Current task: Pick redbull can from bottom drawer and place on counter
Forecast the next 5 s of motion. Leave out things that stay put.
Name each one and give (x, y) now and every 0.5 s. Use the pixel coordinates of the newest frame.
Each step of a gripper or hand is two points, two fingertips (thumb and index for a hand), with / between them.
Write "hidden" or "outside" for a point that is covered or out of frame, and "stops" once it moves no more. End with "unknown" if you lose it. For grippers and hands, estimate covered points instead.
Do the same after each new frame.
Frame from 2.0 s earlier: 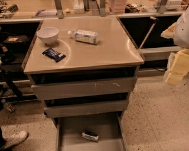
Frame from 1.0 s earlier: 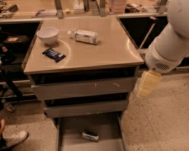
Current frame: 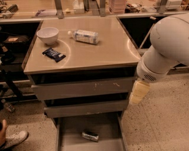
robot gripper: (132, 104)/(139, 71) (122, 122)/(128, 94) (118, 129)/(124, 102) (114, 139)/(120, 114) (111, 144)/(118, 121) (106, 144)/(112, 122) (100, 141)/(107, 121) (101, 142)/(107, 122) (99, 144)/(105, 124) (96, 146)/(103, 128) (95, 147)/(102, 129)
human hand: (0, 127)/(4, 120) outside (0, 123)/(5, 116) (4, 118)/(12, 112) outside (0, 112)/(4, 105) outside outside outside (0, 106)/(3, 99) outside

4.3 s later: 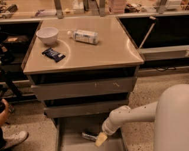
robot gripper: (97, 146)/(103, 127) (96, 146)/(102, 128) (94, 147)/(101, 129) (92, 147)/(98, 130) (89, 148)/(95, 131) (88, 149)/(94, 132) (88, 148)/(94, 132) (89, 149)/(96, 132) (90, 147)/(96, 134) (91, 144)/(95, 136) (91, 143)/(95, 137)
human hand: (0, 106)/(3, 99) outside outside outside outside outside (0, 102)/(1, 96) (0, 106)/(5, 101) (0, 111)/(4, 106) (0, 116)/(3, 110) outside

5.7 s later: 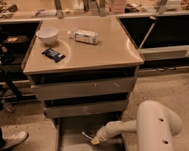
silver and blue Red Bull can: (89, 137) (92, 133) (96, 125) (97, 125) (97, 123) (104, 118) (110, 110) (110, 107) (113, 103) (120, 89) (123, 75)
robot gripper: (92, 143)/(97, 136) (95, 141)/(100, 134) (98, 134)/(104, 127) (99, 134)/(105, 126) (100, 133)/(106, 124) (106, 129)/(113, 120) (112, 121)/(120, 111) (112, 118)/(120, 108) (114, 114)/(123, 104) (121, 102)/(132, 90) (124, 89)/(135, 77)

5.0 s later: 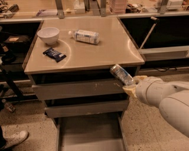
silver and blue Red Bull can: (123, 75) (123, 71) (125, 57) (117, 45) (105, 40) (101, 40) (103, 41) (106, 44) (107, 46) (107, 46) (109, 46)
robot gripper: (124, 89)/(135, 77) (124, 84)/(136, 72) (126, 70)/(138, 58) (119, 59)/(130, 47) (109, 52)/(118, 42) (105, 51)/(113, 41) (107, 51)/(115, 42) (109, 54)/(117, 44) (110, 56)/(118, 46) (110, 56)/(118, 45) (110, 55)/(120, 41)

